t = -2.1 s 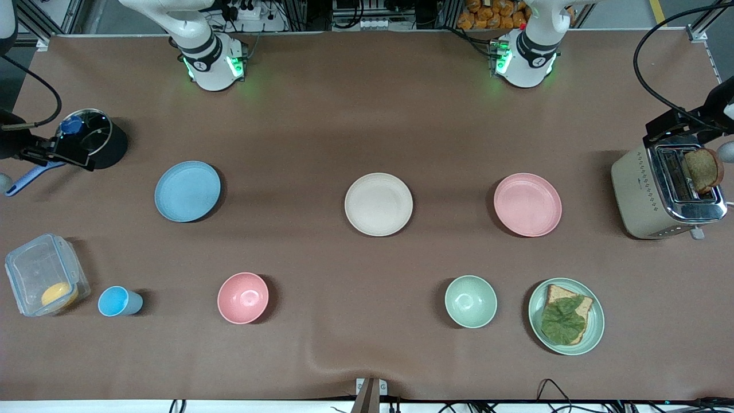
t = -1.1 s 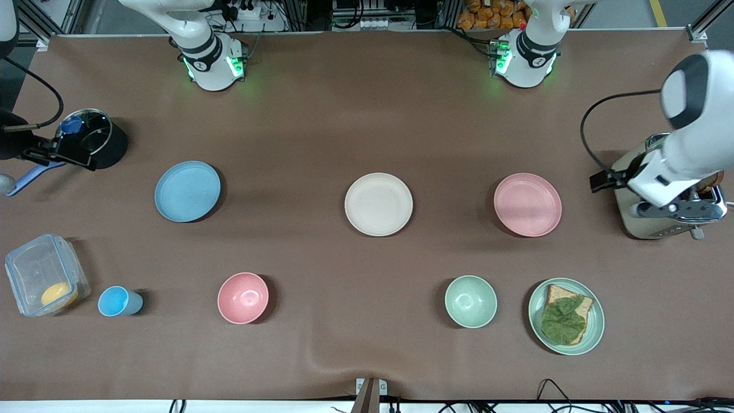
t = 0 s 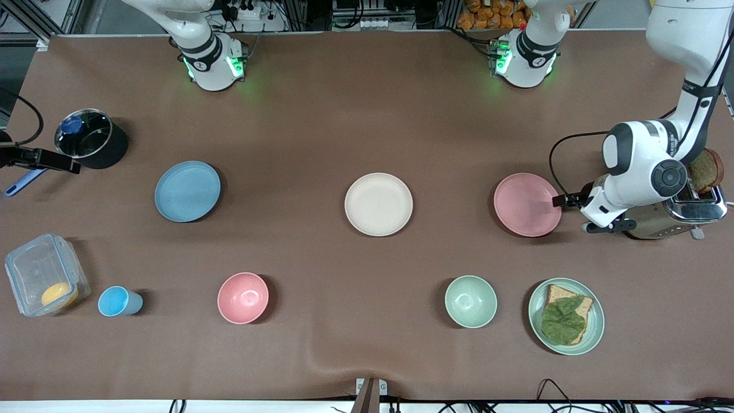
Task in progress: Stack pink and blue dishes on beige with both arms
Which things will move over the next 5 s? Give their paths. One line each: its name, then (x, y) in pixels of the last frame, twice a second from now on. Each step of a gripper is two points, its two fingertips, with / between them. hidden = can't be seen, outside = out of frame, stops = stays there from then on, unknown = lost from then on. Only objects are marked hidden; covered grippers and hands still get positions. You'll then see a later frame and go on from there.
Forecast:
pink plate: (528, 204) (528, 204) (526, 208) (517, 213) (489, 215) (420, 209) (399, 208) (386, 206) (382, 203) stops
blue plate: (187, 190) (187, 190) (187, 190) (187, 190) (188, 190) (194, 190) (189, 190) (184, 187) (199, 186) (216, 187) (232, 189)
robot's left gripper: (556, 205)/(585, 202) (551, 206)/(573, 203) (553, 206)/(560, 205) (554, 209)/(556, 209) (527, 210)/(528, 210) (452, 204)/(454, 203) (429, 202)/(430, 202) (416, 200)/(418, 200) (412, 199)/(414, 199) (408, 200)/(410, 200) (406, 200)/(409, 200)
robot's right gripper: (39, 165)/(78, 169) (76, 193)/(110, 194) (104, 196)/(131, 194) (124, 194)/(146, 190) (151, 199)/(169, 195) (162, 199)/(166, 197) (162, 200)/(163, 200) (158, 199)/(159, 198) (171, 199)/(172, 198) (186, 197)/(186, 197) (199, 196)/(200, 195)

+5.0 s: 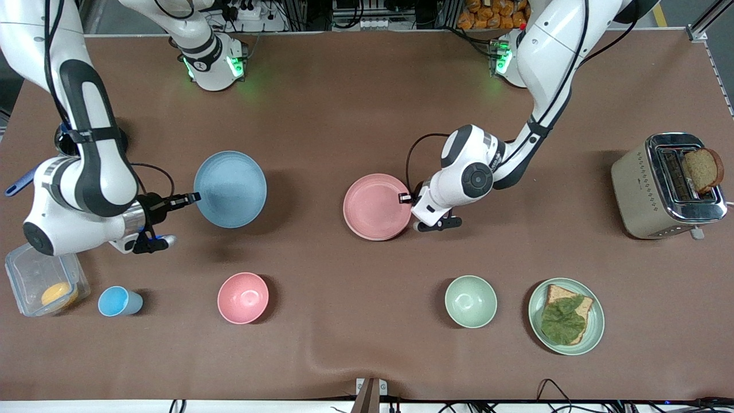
blue plate: (231, 189) (261, 192) (307, 197) (347, 196) (370, 199) (373, 204) (378, 206) stops
robot's left gripper: (406, 200)/(409, 200) (396, 204)/(417, 200) (469, 199)/(502, 190) (589, 178)/(632, 165) (624, 164)/(670, 152) (666, 151)/(715, 143) (651, 146)/(700, 141) (653, 142)/(701, 136) (653, 142)/(702, 136) (652, 141)/(700, 136) (649, 136)/(697, 130)
robot's right gripper: (198, 196)/(199, 195) (224, 194)/(225, 194) (270, 197)/(271, 197) (317, 192)/(318, 192) (336, 197)/(337, 197) (338, 202)/(339, 202) (345, 201)/(353, 200) (325, 212)/(353, 212) (244, 222)/(273, 228) (159, 225)/(190, 231) (105, 216)/(142, 219)

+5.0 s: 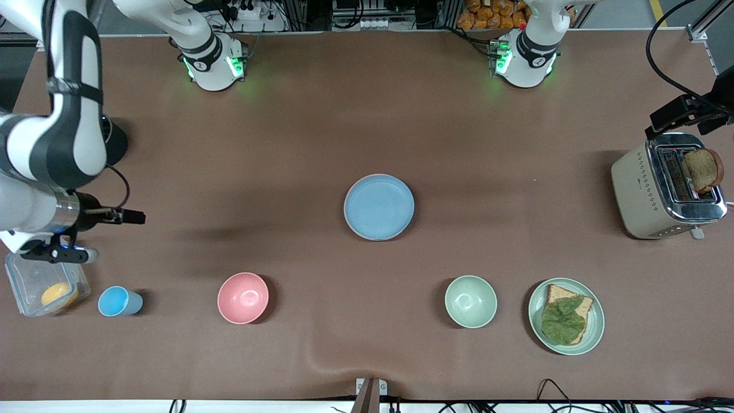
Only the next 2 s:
robot's left gripper: (650, 136)/(697, 131) (648, 133)/(696, 128) (647, 129)/(694, 124) (649, 126)/(698, 121) (625, 131)/(675, 129)
robot's right gripper: (107, 217)/(143, 220) (60, 177)/(100, 180) (47, 154)/(90, 158) (48, 155)/(91, 158) (42, 158)/(87, 162)

